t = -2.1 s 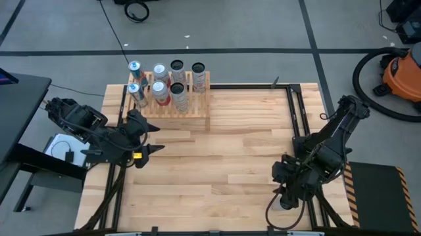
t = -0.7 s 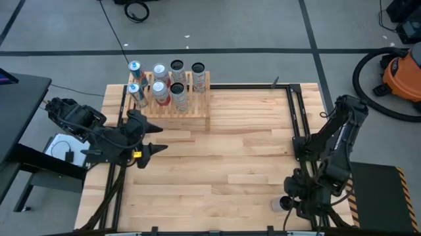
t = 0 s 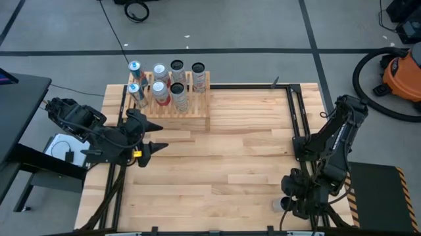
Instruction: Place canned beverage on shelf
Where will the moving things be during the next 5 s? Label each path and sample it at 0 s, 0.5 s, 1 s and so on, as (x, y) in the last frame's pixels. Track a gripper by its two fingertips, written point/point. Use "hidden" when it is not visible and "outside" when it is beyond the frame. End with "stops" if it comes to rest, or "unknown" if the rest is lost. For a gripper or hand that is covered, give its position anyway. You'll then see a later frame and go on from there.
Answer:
robot's right gripper: (286, 207)/(286, 195) (282, 227)/(276, 213) (269, 214)/(265, 200) (260, 185)/(261, 172) (259, 189)/(261, 171) (258, 190)/(259, 172) (277, 209)/(273, 191) (288, 211)/(281, 192) (288, 212)/(281, 193) (287, 216)/(281, 197) (288, 216)/(282, 197)

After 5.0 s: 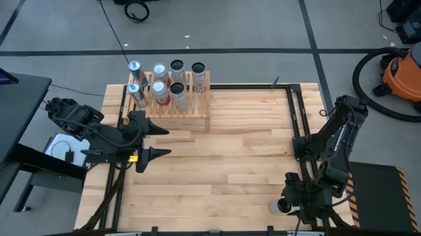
white can with black top: (280, 206) (280, 206) (280, 206) (275, 200) (266, 187) (241, 149) (217, 111) (207, 96) (205, 95) stops
robot's left gripper: (169, 133)/(171, 150) (169, 133)/(171, 150) (169, 133)/(171, 150) (169, 133)/(171, 150) (169, 133)/(171, 150) (168, 134)/(171, 150) (169, 125)/(174, 139) (168, 118)/(175, 130) stops
robot's right gripper: (288, 216)/(282, 197) (285, 217)/(280, 198) (282, 216)/(278, 198) (280, 213)/(278, 199) (264, 200)/(262, 186) (235, 164)/(235, 151) (219, 119)/(220, 106) (206, 101)/(208, 89) (207, 100)/(207, 88) (205, 103)/(205, 92) (205, 103)/(204, 91)

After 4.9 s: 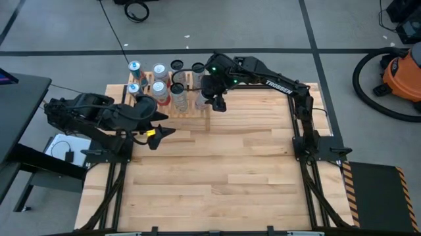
robot's right gripper: (205, 104)/(204, 92) (204, 103)/(203, 90) (203, 99)/(202, 85) (205, 95)/(206, 81) (204, 90)/(207, 77) (204, 90)/(208, 77) (209, 93)/(213, 80) (209, 93)/(212, 79) (210, 95)/(213, 79) (208, 93)/(210, 78) (201, 91)/(205, 76)

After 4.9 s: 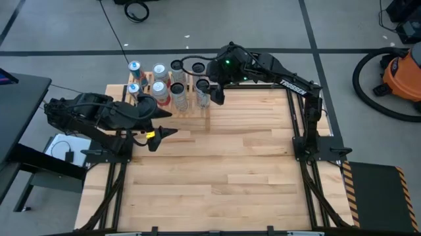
robot's right gripper: (202, 92)/(206, 77) (198, 83)/(207, 72) (198, 85)/(208, 75) (199, 88)/(210, 78) (197, 89)/(207, 78) (197, 90)/(207, 79) (198, 91)/(208, 80) (198, 92)/(208, 81) (199, 92)/(205, 84) (198, 96)/(203, 86) (199, 99)/(201, 89)

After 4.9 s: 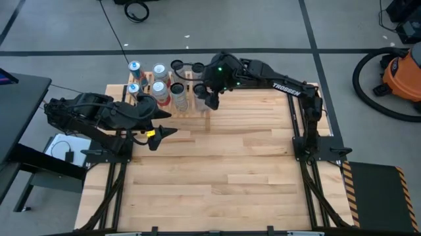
robot's left gripper: (171, 116)/(177, 130) (171, 116)/(177, 129) (171, 116)/(177, 129) (171, 116)/(177, 129) (171, 116)/(177, 129) (171, 116)/(177, 129) (171, 116)/(177, 129) (170, 115)/(176, 129) (159, 104)/(166, 118) (150, 102)/(156, 116) (141, 99)/(147, 113)
robot's right gripper: (199, 98)/(201, 88) (199, 98)/(199, 88) (199, 96)/(199, 86) (199, 96)/(199, 85) (198, 97)/(198, 86) (198, 98)/(198, 84) (199, 96)/(199, 83) (216, 94)/(215, 78) (236, 89)/(238, 73) (239, 108)/(241, 94) (240, 122)/(242, 110)

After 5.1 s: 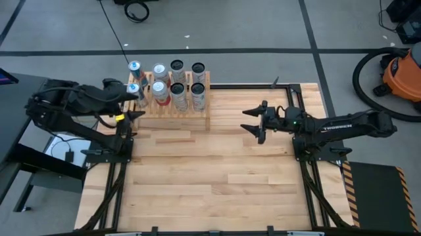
robot's left gripper: (139, 98)/(146, 112) (136, 97)/(143, 111) (143, 89)/(148, 106) (139, 81)/(147, 97) (134, 75)/(146, 88) (128, 75)/(141, 87) (124, 77)/(137, 89) (127, 82)/(138, 94) (121, 77)/(135, 86) (127, 79)/(140, 87) (126, 85)/(139, 93)
robot's right gripper: (240, 124)/(242, 112) (244, 128)/(245, 116) (247, 130)/(248, 118) stops

